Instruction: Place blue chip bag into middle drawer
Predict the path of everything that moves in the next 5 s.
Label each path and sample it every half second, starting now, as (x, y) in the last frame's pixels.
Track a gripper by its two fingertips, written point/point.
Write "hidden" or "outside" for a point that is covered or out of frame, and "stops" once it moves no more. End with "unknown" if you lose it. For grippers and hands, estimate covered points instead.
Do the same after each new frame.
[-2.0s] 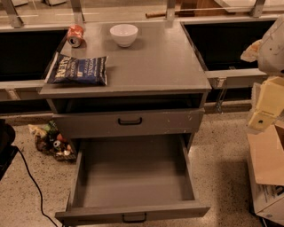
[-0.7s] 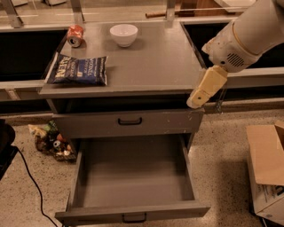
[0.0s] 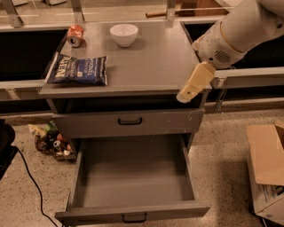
robot gripper: (182, 100)/(180, 90) (155, 89)/(153, 80) (131, 83)/(129, 75) (118, 81)/(117, 72) (113, 80)/(112, 72) (100, 78)/(99, 69) (88, 78)/(87, 69) (81, 82)/(80, 71) (77, 86)/(77, 72) (76, 83)/(77, 70) (75, 80)/(76, 67)

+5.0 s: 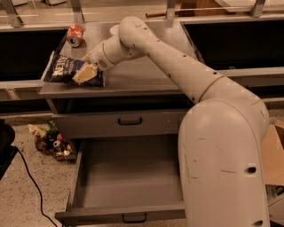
blue chip bag: (74, 71) (77, 66) (89, 58) (96, 56) (93, 64) (89, 72) (92, 96) (95, 100) (103, 113) (109, 126) (118, 139)
robot gripper: (75, 80)/(76, 67) (79, 72)/(81, 63) (90, 63)/(92, 54) (97, 61)/(99, 52) (93, 70)/(97, 59) (90, 78)/(94, 65) (94, 102)/(98, 88) (96, 106)/(100, 93) (104, 118)/(108, 106) (110, 131)/(113, 119) (118, 144)/(122, 133)

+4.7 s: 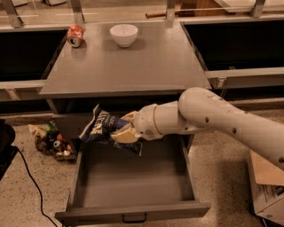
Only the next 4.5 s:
blue chip bag: (111, 131) (121, 144) (133, 156) (144, 165) (147, 167) stops
robot gripper: (111, 136)/(115, 124) (122, 149)/(126, 137) (134, 160)/(137, 149) (144, 168)/(147, 159) (147, 170)/(150, 161) (148, 170)/(151, 162) (148, 170)/(151, 161) (148, 170)/(152, 161) (147, 172)/(152, 160) (146, 173)/(153, 159)

